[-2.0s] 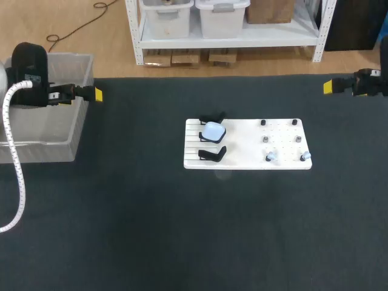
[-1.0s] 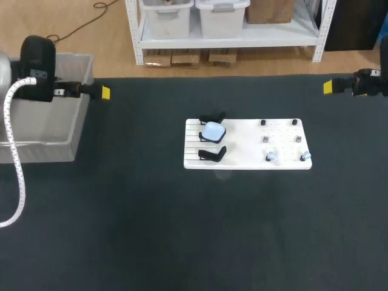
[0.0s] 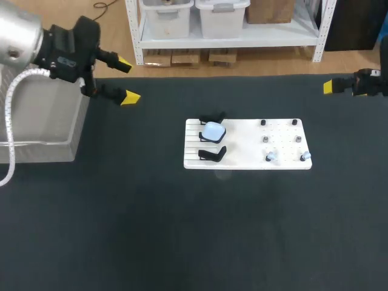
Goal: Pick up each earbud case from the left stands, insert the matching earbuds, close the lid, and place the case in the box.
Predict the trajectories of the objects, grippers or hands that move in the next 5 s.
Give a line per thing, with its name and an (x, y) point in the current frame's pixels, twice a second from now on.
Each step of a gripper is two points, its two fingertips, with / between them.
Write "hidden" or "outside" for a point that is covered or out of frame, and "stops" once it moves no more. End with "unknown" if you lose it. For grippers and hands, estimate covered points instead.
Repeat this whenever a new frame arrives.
robot's left gripper: (129, 70)/(136, 97) (155, 82)/(155, 108) (169, 95)/(168, 120) (188, 103)/(183, 129) (192, 110)/(187, 133) (188, 115)/(183, 140) (196, 119)/(192, 143) (202, 120)/(200, 138) (206, 123)/(203, 138) (208, 125)/(206, 138) (210, 127)/(208, 138)

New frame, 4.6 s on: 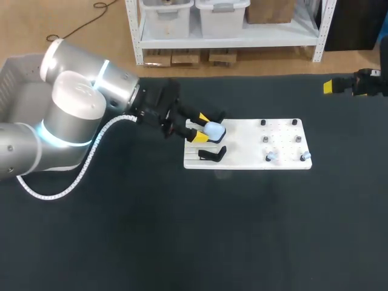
light blue earbud case: (213, 131) (213, 131) (213, 131) (213, 131) (213, 121) (215, 111) (215, 111) (215, 113) (216, 116) stops
robot's left gripper: (209, 125)/(207, 138) (210, 127)/(208, 139) (212, 129)/(211, 138) (212, 131)/(211, 137) (212, 125)/(211, 131) (213, 110)/(212, 117) (214, 109)/(214, 116) (214, 110)/(213, 117) (216, 115)/(215, 123) stops
robot's right gripper: (326, 90)/(353, 92) (326, 90)/(353, 92) (326, 90)/(353, 92) (326, 90)/(353, 92) (326, 90)/(353, 92) (326, 90)/(353, 92) (326, 90)/(353, 92) (326, 90)/(353, 92) (320, 96)/(347, 95) (302, 107)/(328, 100) (288, 121)/(314, 110)

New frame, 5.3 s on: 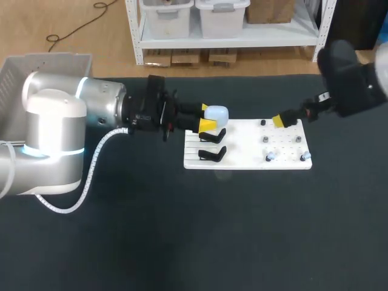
robot's right gripper: (276, 123)/(303, 111) (252, 125)/(282, 112) (231, 126)/(263, 114) (221, 125)/(253, 114) (220, 124)/(252, 113) (220, 123)/(252, 112) (221, 114)/(253, 104) (234, 99)/(266, 84) (278, 113)/(313, 97) (299, 141)/(329, 127) (301, 156)/(324, 143)

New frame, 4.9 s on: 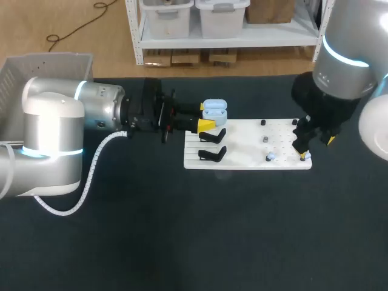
light blue earbud: (306, 156) hidden hidden hidden hidden hidden hidden (286, 121) (275, 114) (261, 105) (249, 104)
robot's right gripper: (302, 154)/(324, 143) (304, 159)/(321, 148) (307, 162)/(320, 152) (307, 160)/(317, 152) (307, 160)/(316, 153) (307, 159)/(312, 155) (307, 156)/(312, 153) (298, 138)/(304, 135) (273, 114)/(281, 112) (265, 112)/(272, 110) (248, 105)/(256, 106)

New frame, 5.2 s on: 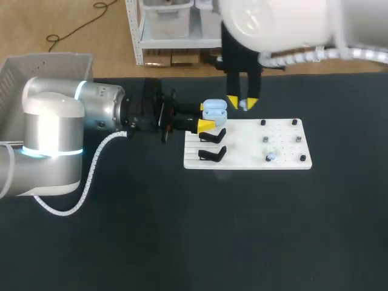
light blue earbud: (244, 105) (235, 103) (226, 102) (222, 104) (215, 107) (215, 109) (216, 111) (216, 113) (218, 114) (220, 116) (221, 117)
robot's right gripper: (241, 107)/(249, 108) (230, 102)/(238, 102) (224, 104)/(232, 105) (221, 106)/(228, 107) (214, 108)/(221, 110) (215, 109)/(221, 112) (214, 112)/(221, 114) (216, 113)/(222, 115) (217, 114)/(223, 116) (217, 116)/(223, 118) (216, 110)/(232, 114)

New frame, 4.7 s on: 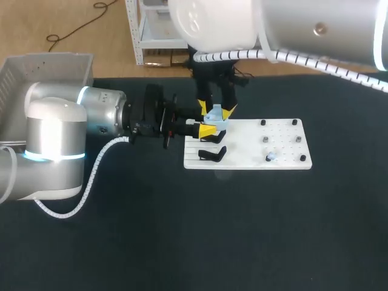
light blue earbud: (272, 156) (272, 156) (272, 156) (272, 156) (272, 156) (272, 156) (272, 156) (272, 156) (272, 156) (273, 154) (278, 144)
robot's right gripper: (211, 113)/(226, 119) (228, 116)/(247, 119) (257, 127)/(277, 130) (267, 142)/(285, 144) (269, 145)/(287, 150) (267, 152)/(284, 157) (268, 155)/(284, 160) (267, 156)/(280, 160) (270, 157)/(276, 159) (270, 156)/(277, 158) (276, 145)/(283, 147)

